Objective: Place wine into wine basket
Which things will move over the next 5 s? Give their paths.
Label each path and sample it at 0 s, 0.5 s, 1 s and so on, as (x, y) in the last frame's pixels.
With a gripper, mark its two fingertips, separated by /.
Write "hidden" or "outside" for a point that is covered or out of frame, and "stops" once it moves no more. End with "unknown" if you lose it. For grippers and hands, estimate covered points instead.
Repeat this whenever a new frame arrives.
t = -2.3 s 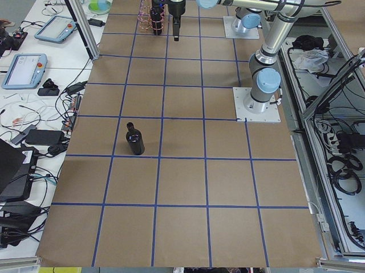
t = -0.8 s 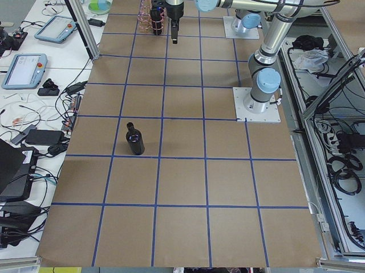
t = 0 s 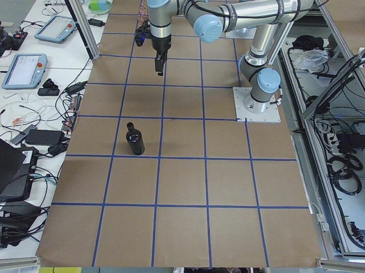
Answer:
robot's left gripper: (161, 74)/(165, 61) (146, 99)/(151, 84) (133, 120)/(138, 103) (130, 133)/(133, 115) (131, 136)/(134, 119) (133, 137)/(135, 122) (131, 138)/(133, 123) (130, 137)/(132, 123) (129, 136)/(131, 125) (128, 136)/(130, 125) (128, 133)/(129, 128)

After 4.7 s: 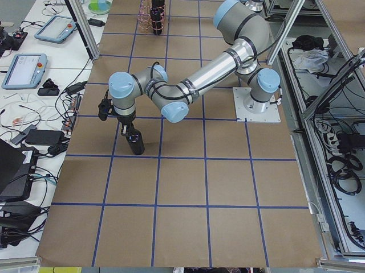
dark wine bottle: (135, 140) (136, 138) (137, 137) (137, 137) (137, 137) (137, 136) (136, 132) (136, 128) (136, 120) (144, 82) (157, 61)
robot's left gripper: (128, 135)/(129, 126) (128, 132)/(129, 129) (128, 125)/(128, 125) (127, 127)/(129, 122) (128, 133)/(132, 117) (132, 135)/(136, 119) (134, 133)/(137, 124) (134, 131)/(136, 126) (134, 112)/(136, 107) (142, 76)/(143, 71) (156, 51)/(156, 47)

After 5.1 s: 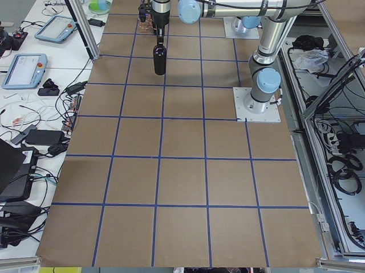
dark wine bottle: (160, 57) (169, 54) (177, 53) (178, 56) (179, 58) stops
robot's left gripper: (159, 49)/(159, 44) (173, 40)/(173, 36) (178, 43)/(178, 40) (179, 48)/(179, 45) (180, 49)/(180, 45) (181, 50)/(181, 46) (181, 48)/(181, 41) (173, 37)/(172, 26) (165, 48)/(166, 36) (167, 60)/(167, 48) (168, 61)/(168, 49)
robot's right gripper: outside outside outside outside outside outside outside outside (173, 11)/(175, 3) (178, 39)/(179, 30) (182, 50)/(182, 42)

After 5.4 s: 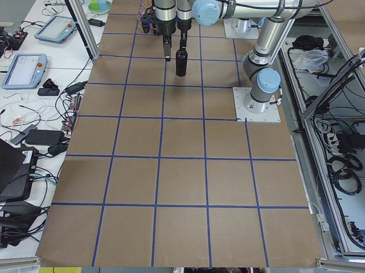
robot's left gripper: (168, 61)/(168, 49) (169, 61)/(169, 49) (169, 61)/(169, 48) (169, 54)/(170, 42) (173, 43)/(173, 32) stops
robot's right gripper: (183, 50)/(183, 45) (181, 46)/(182, 42) (175, 17)/(176, 14) outside outside outside outside outside outside outside outside

